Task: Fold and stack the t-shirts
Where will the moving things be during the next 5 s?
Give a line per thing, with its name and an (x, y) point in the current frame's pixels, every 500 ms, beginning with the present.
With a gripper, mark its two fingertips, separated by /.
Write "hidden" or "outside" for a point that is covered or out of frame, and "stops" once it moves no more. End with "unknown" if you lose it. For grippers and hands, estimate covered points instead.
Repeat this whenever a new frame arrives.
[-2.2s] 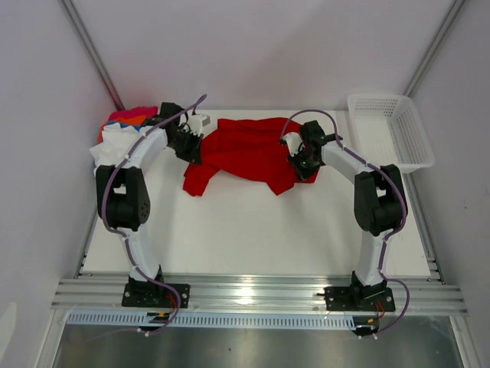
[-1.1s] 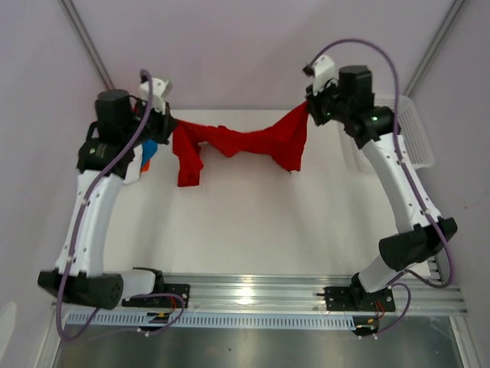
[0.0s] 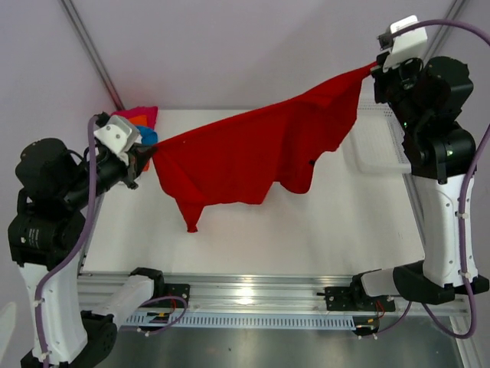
red t-shirt: (259, 149) (266, 154) (269, 168) (268, 190) (281, 171) (318, 138) (312, 141) (262, 183) (238, 226) (252, 229) (295, 189)
robot's left gripper: (157, 145)/(157, 145) (171, 152)/(171, 152) (173, 151)/(173, 151) (194, 159)/(194, 159) (172, 118)/(172, 118) (129, 33)/(129, 33) (188, 119)/(210, 134) (210, 145)/(227, 161) (210, 148)/(227, 164) (198, 156)/(217, 175) (171, 138)/(197, 152)
robot's right gripper: (379, 64)/(379, 64) (376, 49)/(376, 49) (410, 60)/(410, 60) (363, 94)/(363, 94) (337, 108)/(337, 108) (369, 29)/(369, 29) (312, 90)/(312, 90) (238, 148)/(238, 148) (298, 110)/(298, 110) (311, 122)/(311, 122) (397, 79)/(397, 79)

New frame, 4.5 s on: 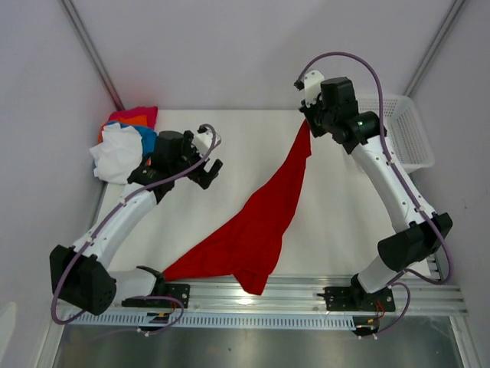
red t-shirt: (253, 228) (300, 185) (303, 164) (306, 143) (315, 138) (282, 184) (288, 177) (296, 173) (299, 180) stops
robot's left gripper: (198, 155)/(217, 174) (168, 136)/(194, 150) (164, 133)/(192, 146) (190, 153)/(210, 172) (198, 160)/(216, 178) (200, 160)/(218, 179) (229, 193)/(237, 213) (224, 184)/(237, 204) (212, 172)/(229, 192) (160, 142)/(186, 153) (160, 150)/(185, 160)
robot's right gripper: (312, 122)/(312, 122) (409, 72)/(409, 72) (339, 54)/(339, 54) (280, 102)/(280, 102) (299, 91)/(299, 91) (309, 86)/(309, 86) (323, 86)/(323, 86) (334, 92)/(334, 92) (350, 122)/(378, 113) (279, 174)/(290, 153) (260, 194)/(265, 175)

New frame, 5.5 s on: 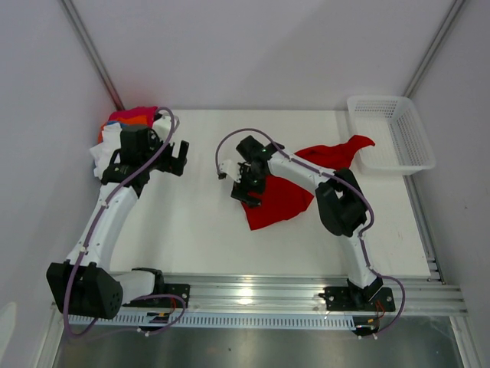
red t-shirt: (299, 180) (297, 177) (285, 162) (277, 135) (299, 132) (298, 143) (269, 152) (269, 163) (253, 199) (259, 207) (277, 186)
robot's left gripper: (160, 150)/(186, 160) (161, 151)/(186, 161) (168, 153)/(192, 164) (197, 155)/(217, 172) (216, 144)/(235, 160) (252, 130)/(264, 147) (254, 135)/(264, 152) (230, 126)/(243, 141) (225, 126)/(233, 141) (229, 143)/(227, 160) (218, 184)/(224, 202)
robot's right gripper: (251, 207)/(254, 188) (259, 194)/(259, 194) (257, 138)/(257, 138) (284, 61)/(284, 61) (310, 29)/(310, 29) (292, 47)/(292, 47) (280, 61)/(280, 61) (269, 76)/(269, 76) (241, 156)/(241, 156) (273, 137)/(273, 137) (276, 118)/(276, 118)

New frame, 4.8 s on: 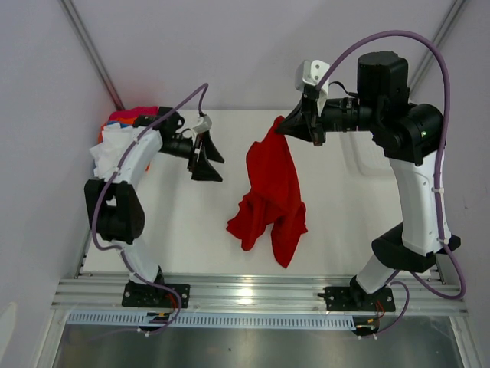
red t-shirt: (272, 195) (276, 185) (273, 184) (272, 184) (272, 184) (269, 186) (270, 185) (252, 173) (231, 160) (208, 167) (167, 186)
robot's left gripper: (224, 162)/(223, 178) (224, 173)/(234, 192) (232, 175)/(242, 196) (212, 168)/(225, 190) (216, 201)/(226, 225) (221, 203)/(231, 224) (236, 204)/(236, 204) (200, 164)/(200, 164) (144, 121)/(144, 121) (130, 114)/(130, 114) (129, 113)/(129, 113)
robot's right gripper: (275, 129)/(275, 129) (272, 114)/(272, 114) (273, 111)/(273, 111) (272, 112)/(272, 112) (272, 112)/(272, 112) (264, 114)/(264, 114) (265, 113)/(265, 113) (270, 112)/(270, 112) (303, 111)/(303, 111) (350, 100)/(350, 100) (305, 127)/(324, 109)

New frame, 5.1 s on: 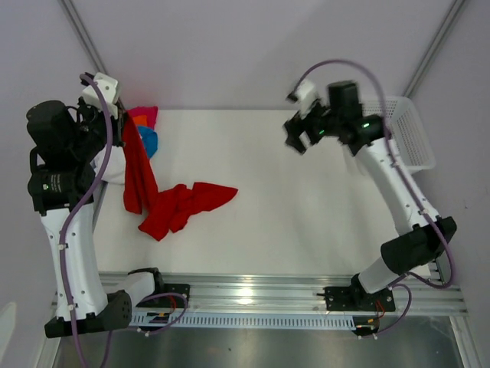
red t-shirt: (162, 189) (164, 186) (166, 193) (165, 195) (175, 189) (208, 168) (207, 173) (190, 180) stops
robot's left gripper: (128, 112)/(128, 112) (123, 109)/(123, 109) (138, 122)/(138, 122) (140, 134)/(140, 134) (134, 133)/(134, 133) (140, 133)/(140, 133) (142, 131)/(142, 131) (142, 133)/(142, 133) (143, 135)/(143, 135) stops
robot's right gripper: (285, 144)/(301, 124) (241, 210)/(243, 189) (184, 196)/(187, 176) (165, 223)/(167, 201) (181, 211)/(181, 211) (255, 146)/(258, 142) (239, 206)/(244, 183) (218, 206)/(221, 185) (205, 222)/(205, 201) (208, 217)/(208, 198) (217, 201)/(217, 201)

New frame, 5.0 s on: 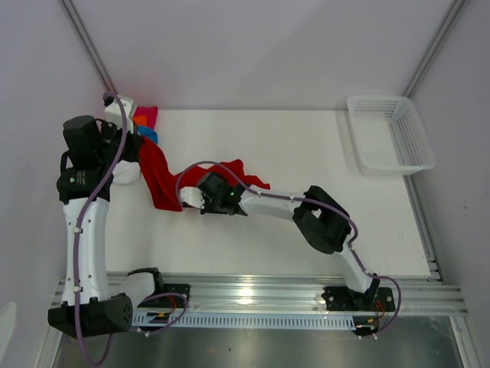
red t-shirt: (192, 179) (208, 164) (244, 141) (247, 141) (252, 159) (257, 182) (243, 178) (234, 160) (253, 114) (240, 145) (256, 187)
robot's left gripper: (143, 138)/(143, 138) (144, 138)/(144, 138) (149, 131)/(149, 131) (156, 119)/(156, 119) (155, 168)/(155, 168) (166, 112)/(166, 112) (170, 139)/(170, 139) (157, 110)/(157, 110) (149, 85)/(149, 85) (66, 167)/(66, 167) (124, 125)/(124, 125)
robot's right gripper: (216, 203)/(216, 203) (249, 130)/(249, 130) (322, 89)/(322, 89) (343, 68)/(343, 68) (366, 85)/(366, 85) (328, 74)/(328, 74) (298, 136)/(298, 136) (303, 107)/(303, 107) (340, 39)/(340, 39) (390, 72)/(390, 72) (375, 64)/(375, 64)

